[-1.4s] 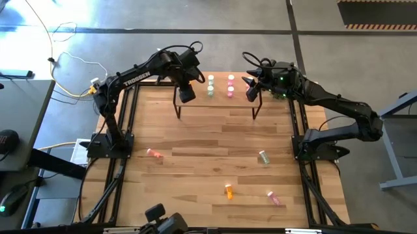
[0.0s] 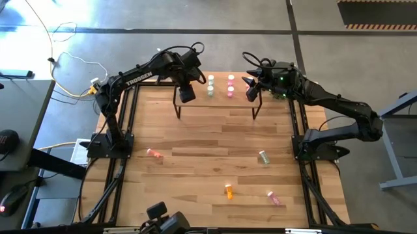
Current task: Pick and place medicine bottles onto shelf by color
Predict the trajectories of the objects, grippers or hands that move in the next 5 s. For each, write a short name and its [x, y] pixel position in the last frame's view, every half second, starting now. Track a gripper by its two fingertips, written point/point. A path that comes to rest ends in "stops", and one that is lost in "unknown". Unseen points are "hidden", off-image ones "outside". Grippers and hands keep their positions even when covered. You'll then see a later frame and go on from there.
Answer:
green medicine bottle: [264, 157] [264, 157] [264, 157] [264, 157] [264, 157] [264, 157] [264, 157] [264, 158] [264, 158] [249, 147] [230, 133]
robot's left gripper: [186, 86]/[188, 91] [186, 85]/[189, 92] [185, 79]/[188, 87] [185, 82]/[188, 90] [194, 102]/[196, 110] [193, 121]/[193, 130] [192, 122]/[192, 131] [192, 122]/[192, 130] [191, 120]/[192, 128] [190, 120]/[191, 128] [181, 105]/[182, 114]
robot's right gripper: [242, 77]/[247, 72] [242, 77]/[247, 73] [242, 77]/[247, 73] [249, 98]/[253, 95] [260, 129]/[264, 127] [267, 146]/[274, 142] [261, 152]/[267, 149] [260, 155]/[266, 152] [259, 155]/[264, 153] [252, 156]/[256, 155] [227, 130]/[229, 128]

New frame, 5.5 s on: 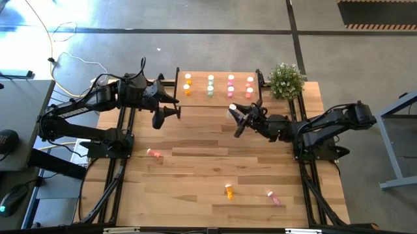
green medicine bottle: [231, 111] [218, 107] [215, 104] [212, 101] [210, 98] stops
robot's left gripper: [179, 102]/[180, 111] [179, 102]/[180, 111] [179, 102]/[180, 111] [179, 102]/[180, 111] [179, 102]/[180, 111] [179, 102]/[180, 111] [179, 102]/[180, 111] [179, 102]/[180, 111] [179, 102]/[180, 111] [177, 105]/[178, 114] [178, 120]/[177, 129]
robot's right gripper: [229, 108]/[232, 105] [215, 104]/[218, 100] [203, 101]/[205, 98] [206, 99]/[209, 96] [207, 96]/[211, 93] [207, 97]/[210, 94] [207, 99]/[211, 94] [208, 98]/[212, 94] [208, 97]/[213, 93] [211, 101]/[216, 97] [228, 133]/[231, 129]

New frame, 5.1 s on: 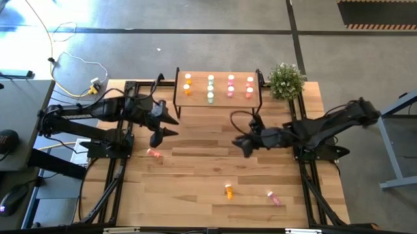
pink medicine bottle: [274, 198] [274, 198] [274, 198] [274, 198] [274, 198] [274, 198] [274, 198] [272, 198] hidden [234, 173] [221, 134]
robot's left gripper: [179, 124]/[178, 133] [180, 135]/[180, 143] [181, 140]/[180, 149] [181, 144]/[180, 152] [181, 142]/[181, 151] [181, 142]/[181, 150] [181, 142]/[181, 150] [181, 142]/[181, 150] [181, 142]/[181, 150] [181, 141]/[181, 149] [183, 127]/[184, 137]
robot's right gripper: [232, 141]/[235, 138] [257, 176]/[261, 173] [274, 192]/[278, 188] [278, 201]/[282, 195] [271, 196]/[276, 189] [271, 197]/[275, 191] [270, 198]/[274, 192] [271, 199]/[274, 195] [263, 197]/[265, 194] [232, 172]/[234, 170] [219, 132]/[221, 130]

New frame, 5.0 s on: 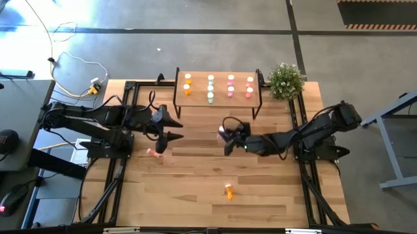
pink medicine bottle: [221, 134] [224, 120] [228, 107] [230, 99] stops
robot's left gripper: [183, 127]/[184, 137] [183, 118]/[185, 127] [183, 112]/[185, 120] stops
robot's right gripper: [219, 132]/[221, 130] [223, 106]/[227, 104] [228, 98]/[231, 97] [227, 97]/[230, 95] [228, 97]/[231, 95] [227, 98]/[232, 95] [227, 98]/[233, 96] [230, 99]/[236, 96] [231, 101]/[236, 99] [229, 103]/[234, 100] [227, 107]/[232, 104]

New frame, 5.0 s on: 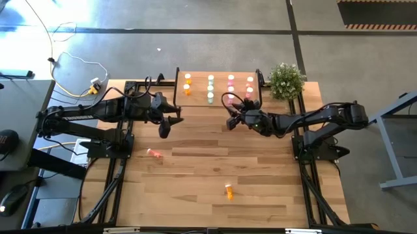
robot's left gripper: [181, 111]/[184, 119] [170, 127]/[172, 135] [162, 142]/[168, 146] [161, 154]/[169, 157] [156, 149]/[159, 158] [155, 152]/[155, 161] [156, 149]/[156, 158] [157, 152]/[156, 160] [157, 155]/[156, 160] [166, 156]/[166, 161] [190, 149]/[188, 153]
robot's right gripper: [227, 107]/[232, 104] [228, 118]/[231, 115] [237, 116]/[240, 112] [241, 121]/[243, 116] [241, 123]/[243, 117] [242, 118]/[245, 113] [243, 116]/[246, 111] [243, 116]/[246, 111] [243, 117]/[247, 112] [243, 119]/[246, 114] [241, 124]/[244, 121]

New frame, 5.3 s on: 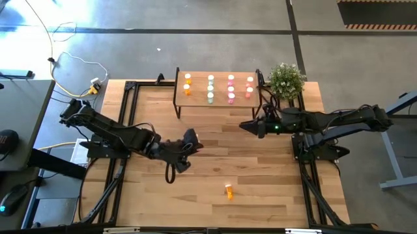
coral red medicine bottle: [197, 142] [206, 141] [214, 140] [220, 140] [222, 139] [223, 138] [223, 138] [223, 135] [222, 129] [234, 101] [255, 86]
robot's left gripper: [203, 147]/[200, 149] [210, 143]/[208, 144] [218, 147]/[216, 147] [226, 148]/[224, 148] [227, 147]/[225, 147] [227, 146]/[225, 146] [228, 146]/[226, 146] [227, 144]/[225, 145] [224, 138]/[221, 143] [216, 116]/[218, 124] [209, 100]/[214, 108]
robot's right gripper: [239, 125]/[241, 124] [233, 119]/[232, 119] [226, 126]/[224, 126] [223, 132]/[221, 131] [223, 134]/[221, 134] [222, 135]/[220, 136] [221, 136]/[220, 136] [221, 134]/[220, 135] [221, 127]/[220, 127] [233, 99]/[232, 97] [252, 85]/[254, 83]

